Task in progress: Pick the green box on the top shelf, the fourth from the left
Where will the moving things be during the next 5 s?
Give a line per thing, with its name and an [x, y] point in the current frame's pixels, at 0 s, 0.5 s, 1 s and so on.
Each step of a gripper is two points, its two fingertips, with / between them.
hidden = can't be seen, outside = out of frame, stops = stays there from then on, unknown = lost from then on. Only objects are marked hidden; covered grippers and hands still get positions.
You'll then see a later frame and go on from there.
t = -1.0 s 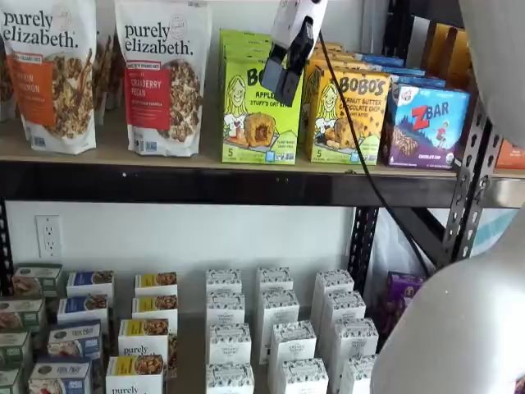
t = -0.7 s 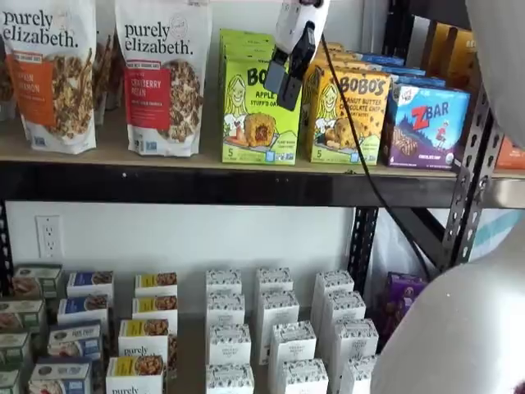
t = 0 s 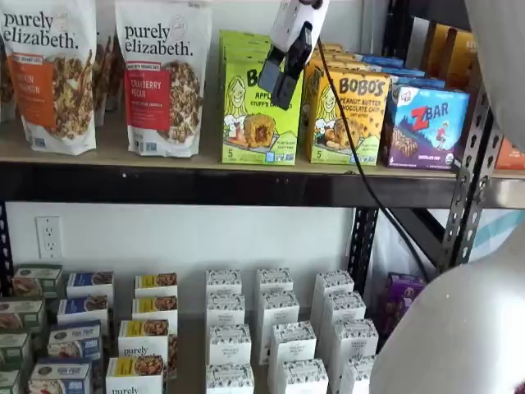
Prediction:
robot gripper: [280, 105]/[266, 89] [270, 100]/[257, 83] [260, 83]/[248, 67] [251, 65]/[242, 48] [252, 59]/[244, 41] [255, 64]/[249, 43] [259, 74]/[253, 53] [260, 81]/[252, 57] [259, 91]/[253, 64] [256, 95]/[253, 67] [256, 95]/[253, 67]

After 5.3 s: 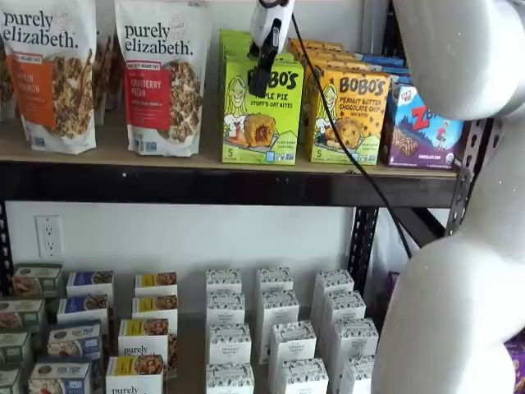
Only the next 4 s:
green Bobo's apple pie box: [262, 112] [262, 111] [262, 111] [262, 110] [262, 110] [263, 109] [263, 108] [266, 105] [268, 103]

